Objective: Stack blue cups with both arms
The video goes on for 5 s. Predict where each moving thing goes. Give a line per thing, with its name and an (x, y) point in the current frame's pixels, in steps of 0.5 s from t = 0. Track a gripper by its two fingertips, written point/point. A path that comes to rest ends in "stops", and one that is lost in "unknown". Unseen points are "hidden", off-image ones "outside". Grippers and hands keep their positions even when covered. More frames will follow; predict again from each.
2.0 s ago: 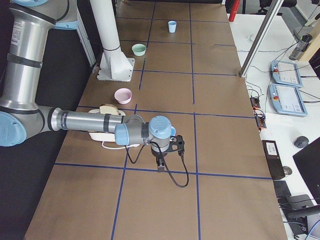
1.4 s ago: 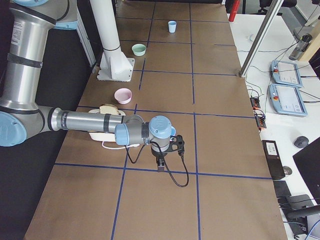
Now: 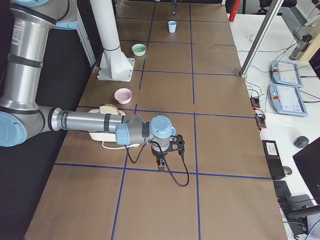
light blue cup: (172, 26) (172, 26) (172, 27) (173, 28) (176, 33) (175, 47) (171, 61) (170, 64) stops
robot's left gripper: (175, 13)/(174, 17) (172, 20)/(171, 24) (171, 24)/(171, 26) (172, 27)/(172, 27) (177, 30)/(177, 30) (174, 46)/(174, 46) (169, 62)/(169, 62) (169, 63)/(169, 66) (172, 51)/(172, 56) (176, 28)/(174, 34) (179, 5)/(176, 9)
robot's right gripper: (159, 151)/(160, 168) (159, 151)/(160, 168) (159, 152)/(160, 168) (159, 152)/(160, 168) (159, 151)/(160, 168) (159, 152)/(160, 168) (158, 152)/(160, 169) (158, 152)/(160, 169) (159, 152)/(160, 169) (160, 150)/(162, 166) (162, 143)/(164, 159)

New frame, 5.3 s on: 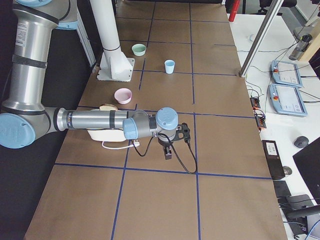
light blue cup: hidden hidden (169, 134) (169, 134) (172, 127) (176, 117) (180, 108) (181, 77) (176, 61) (172, 60) (171, 64)
robot's right gripper: (164, 139)/(167, 155) (167, 129)/(168, 144) (170, 129)/(170, 143) (169, 133)/(170, 147) (171, 137)/(171, 147) (171, 136)/(171, 136) (178, 116)/(178, 116) (181, 80)/(181, 80) (173, 63)/(173, 63) (168, 61)/(168, 61) (167, 60)/(166, 62)

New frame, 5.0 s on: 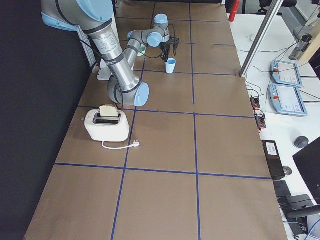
robot's right gripper: (167, 60)/(166, 62) (174, 60)/(171, 68) (186, 78)/(186, 89) (180, 114)/(184, 127) (159, 143)/(163, 159) (153, 148)/(155, 165) stops

